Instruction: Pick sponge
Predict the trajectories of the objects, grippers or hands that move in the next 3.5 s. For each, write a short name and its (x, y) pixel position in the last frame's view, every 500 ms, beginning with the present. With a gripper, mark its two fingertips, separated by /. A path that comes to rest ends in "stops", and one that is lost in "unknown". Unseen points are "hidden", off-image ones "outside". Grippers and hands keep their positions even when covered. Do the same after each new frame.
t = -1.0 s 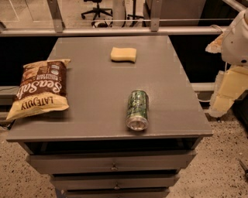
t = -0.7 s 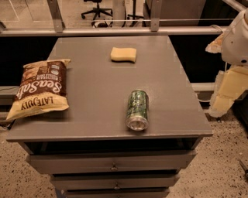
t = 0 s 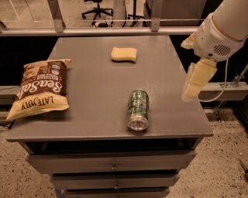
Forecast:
robot gripper: (186, 99)/(183, 45) (161, 84)/(160, 39) (140, 75)/(144, 36) (130, 67)/(140, 37) (125, 65)/(136, 41) (123, 64)/(134, 46) (125, 61)/(132, 48) (126, 58)/(130, 48)

